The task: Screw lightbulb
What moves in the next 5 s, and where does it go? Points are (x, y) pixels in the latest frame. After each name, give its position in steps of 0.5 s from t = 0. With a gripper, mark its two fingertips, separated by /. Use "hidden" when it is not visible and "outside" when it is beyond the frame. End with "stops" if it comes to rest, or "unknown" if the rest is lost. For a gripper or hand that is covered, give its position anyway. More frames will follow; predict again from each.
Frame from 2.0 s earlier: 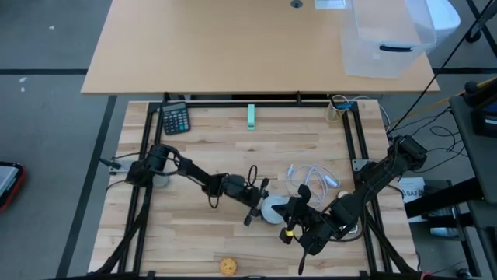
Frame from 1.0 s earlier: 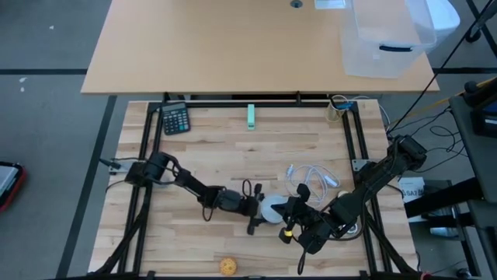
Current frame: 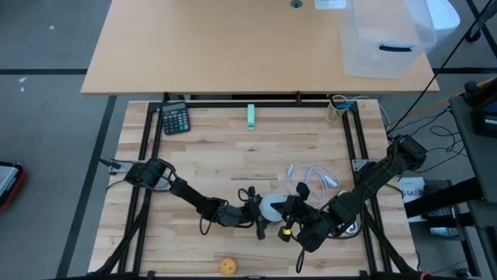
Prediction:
robot's left gripper: (277, 202)/(281, 216) (279, 208)/(281, 217) (283, 213)/(282, 222) (284, 211)/(282, 221) (284, 211)/(282, 220) (282, 208)/(281, 219) (280, 208)/(279, 220) (277, 208)/(277, 220) (277, 207)/(277, 219) (274, 209)/(275, 221) (266, 210)/(268, 222)
robot's right gripper: (274, 206)/(274, 206) (274, 207)/(274, 207) (276, 210)/(276, 210) (279, 211)/(279, 211) (280, 212)/(280, 212) (277, 213)/(277, 213) (276, 215)/(276, 215) (274, 218)/(276, 209) (269, 219)/(272, 204) (288, 208)/(290, 203) (308, 206)/(308, 205)

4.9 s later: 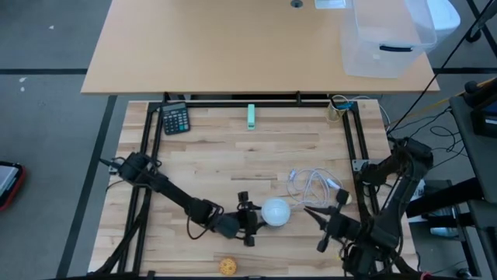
robot's left gripper: (267, 209)/(269, 221) (264, 210)/(266, 223) (264, 213)/(267, 224) (265, 224)/(265, 224) (263, 224)/(263, 224) (264, 223)/(264, 223) (267, 221)/(267, 221) (267, 220)/(267, 220) (268, 216)/(268, 216) (269, 212)/(269, 212) (270, 209)/(270, 209)
robot's right gripper: (306, 206)/(306, 205) (301, 213)/(301, 212) (292, 205)/(292, 205) (288, 205)/(288, 205) (287, 202)/(287, 202) (286, 202)/(287, 202) (285, 201)/(285, 201) (284, 202)/(284, 202) (283, 205)/(283, 205) (282, 209)/(283, 208) (282, 212)/(282, 212)

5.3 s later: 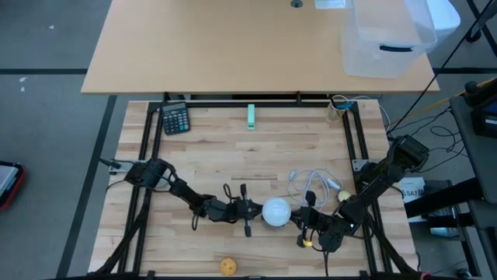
robot's left gripper: (270, 208)/(270, 208) (262, 219)/(262, 219) (268, 219)/(268, 219) (270, 214)/(270, 214) (271, 211)/(271, 211) (270, 209)/(270, 209) (264, 217)/(264, 217) (264, 224)/(264, 224) (267, 218)/(267, 218) (269, 212)/(269, 212) (269, 210)/(269, 210)
robot's right gripper: (283, 214)/(283, 214) (283, 206)/(283, 205) (280, 202)/(280, 202) (279, 204)/(280, 204) (280, 208)/(280, 208) (282, 214)/(282, 214) (283, 215)/(283, 214) (281, 203)/(281, 203) (279, 203)/(279, 203) (281, 208)/(281, 208) (280, 212)/(280, 212)

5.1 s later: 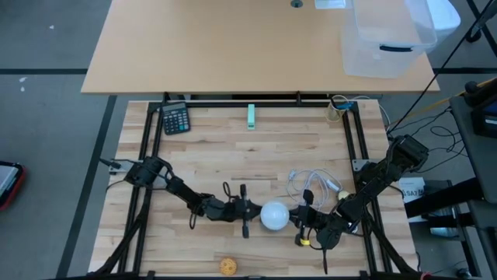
robot's left gripper: (269, 209)/(269, 209) (264, 216)/(264, 216) (263, 219)/(263, 219) (265, 214)/(265, 214) (268, 206)/(268, 206) (263, 207)/(263, 207) (261, 223)/(261, 223) (265, 219)/(265, 219) (267, 212)/(267, 212) (269, 206)/(269, 206) (264, 216)/(264, 216)
robot's right gripper: (280, 212)/(280, 212) (282, 212)/(282, 212) (283, 202)/(283, 202) (281, 205)/(281, 205) (281, 212)/(281, 212) (282, 217)/(282, 217) (283, 203)/(283, 203) (280, 202)/(281, 202) (281, 208)/(281, 208) (281, 213)/(281, 213) (283, 209)/(283, 209)

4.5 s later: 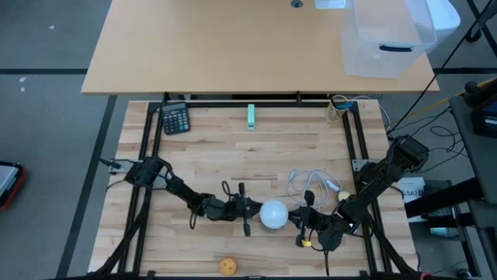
robot's left gripper: (269, 206)/(269, 206) (264, 216)/(264, 216) (261, 221)/(261, 221) (263, 217)/(263, 217) (265, 210)/(265, 210) (263, 214)/(263, 214) (261, 223)/(261, 223) (265, 218)/(265, 218) (267, 212)/(267, 212) (268, 207)/(268, 207) (262, 220)/(262, 220)
robot's right gripper: (281, 213)/(281, 213) (283, 209)/(283, 209) (282, 204)/(282, 204) (282, 207)/(282, 207) (284, 213)/(284, 212) (285, 216)/(285, 216) (284, 202)/(284, 202) (283, 204)/(283, 204) (284, 210)/(284, 210) (283, 216)/(283, 216) (285, 207)/(285, 207)

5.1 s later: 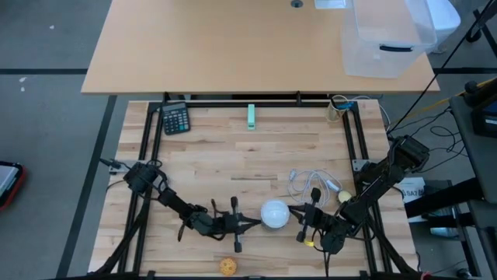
robot's left gripper: (262, 221)/(262, 221) (262, 217)/(262, 217) (264, 213)/(264, 213) (265, 208)/(265, 208) (266, 207)/(266, 207) (259, 223)/(259, 223) (261, 223)/(261, 223) (263, 218)/(263, 218) (266, 208)/(266, 208) (265, 210)/(265, 210) (257, 227)/(257, 227)
robot's right gripper: (285, 206)/(285, 206) (283, 203)/(283, 203) (283, 208)/(283, 208) (284, 215)/(284, 215) (284, 218)/(284, 218) (282, 207)/(282, 207) (280, 205)/(280, 205) (280, 208)/(280, 208) (280, 214)/(280, 214) (280, 218)/(280, 218) (281, 226)/(281, 226)

